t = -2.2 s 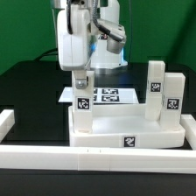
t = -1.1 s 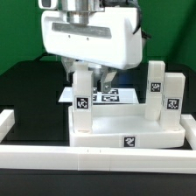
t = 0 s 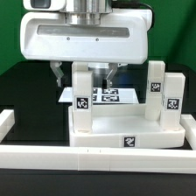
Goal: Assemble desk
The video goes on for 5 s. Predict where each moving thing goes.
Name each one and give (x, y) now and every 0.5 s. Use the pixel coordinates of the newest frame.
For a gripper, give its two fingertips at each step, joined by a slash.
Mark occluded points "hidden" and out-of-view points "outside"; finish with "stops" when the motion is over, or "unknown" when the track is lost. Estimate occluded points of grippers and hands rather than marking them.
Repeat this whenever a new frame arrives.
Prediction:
white desk leg: (83, 101) (83, 101) (78, 101) (79, 101) (79, 102) (80, 102) (80, 102) (80, 102) (80, 102) (79, 102) (76, 102)
white desk top with attached legs: (126, 126) (126, 126) (123, 127) (125, 129) (126, 130) (127, 132) (127, 132) (127, 132) (127, 132) (125, 132) (123, 133)
gripper: (69, 87)/(99, 88) (76, 87)/(92, 88) (70, 86)/(83, 88) (72, 87)/(81, 90) (75, 86)/(79, 90) (72, 86)/(86, 95) (65, 87)/(93, 93) (59, 89)/(96, 92) (57, 90)/(96, 89) (68, 90)/(85, 90) (68, 90)/(85, 90)

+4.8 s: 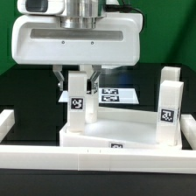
white desk leg: (77, 102) (76, 102) (75, 102) (75, 103) (76, 103) (76, 103) (76, 103) (76, 103) (76, 103) (75, 103) (73, 103)
gripper: (68, 90)/(85, 90) (68, 89)/(84, 91) (68, 89)/(79, 92) (71, 89)/(77, 93) (71, 88)/(79, 96) (72, 88)/(92, 96) (65, 89)/(96, 94) (59, 90)/(97, 92) (59, 92)/(90, 92) (66, 93)/(83, 92) (63, 91)/(79, 93)

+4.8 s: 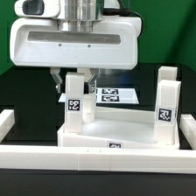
gripper: (65, 92)/(82, 93) (62, 91)/(77, 94) (65, 91)/(73, 95) (68, 91)/(71, 96) (68, 89)/(80, 99) (63, 88)/(90, 96) (56, 92)/(93, 94) (52, 93)/(91, 93) (63, 93)/(80, 93) (62, 92)/(79, 92) (62, 91)/(75, 94)

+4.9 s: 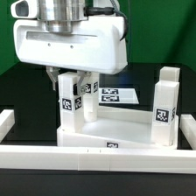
white desk top with attached legs: (120, 132) (121, 132) (121, 132) (121, 132) (121, 132) (121, 132) (121, 132) (120, 132) (119, 131) (121, 129) (122, 128)
gripper: (62, 91)/(76, 94) (65, 91)/(72, 95) (68, 90)/(71, 95) (67, 89)/(80, 99) (62, 91)/(90, 98) (58, 92)/(95, 94) (54, 94)/(92, 93) (60, 94)/(82, 93) (61, 93)/(78, 93) (61, 92)/(75, 95) (66, 89)/(79, 93)

